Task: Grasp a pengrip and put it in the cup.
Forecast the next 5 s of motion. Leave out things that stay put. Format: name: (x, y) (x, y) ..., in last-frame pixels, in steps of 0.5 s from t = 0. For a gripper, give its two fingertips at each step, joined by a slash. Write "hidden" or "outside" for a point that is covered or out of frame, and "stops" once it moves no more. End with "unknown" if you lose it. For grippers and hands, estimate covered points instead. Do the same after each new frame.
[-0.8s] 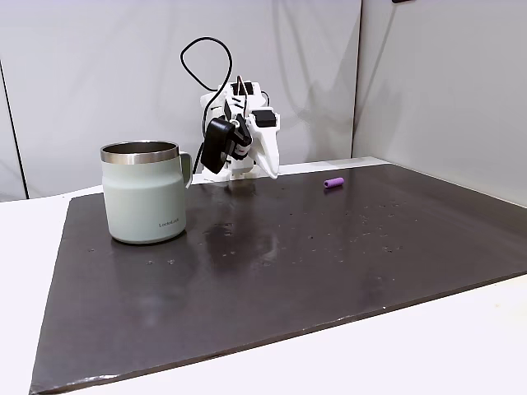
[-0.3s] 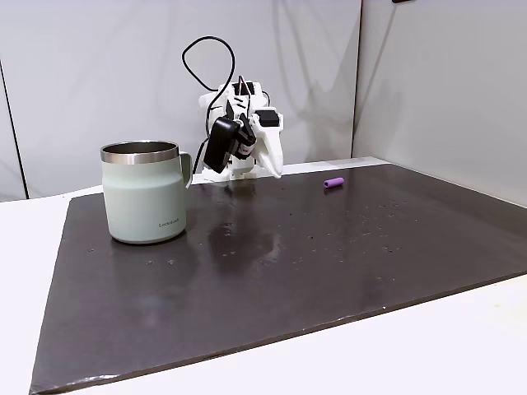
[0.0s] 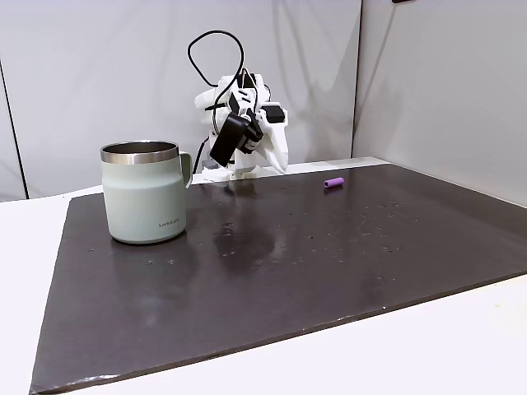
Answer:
purple pen grip: (333, 183) (333, 183) (333, 183) (333, 183) (333, 183) (333, 183) (326, 181) (320, 155) (266, 137) (201, 124) (135, 110)
white robot gripper: (285, 173)/(282, 172) (301, 155)/(297, 152) (318, 173)/(315, 169) (328, 180)/(321, 174) (339, 188)/(326, 179) (342, 187)/(331, 180) (333, 184)/(325, 178) (326, 157)/(318, 151) (273, 140)/(266, 133) (209, 128)/(203, 120) (145, 115)/(140, 107)

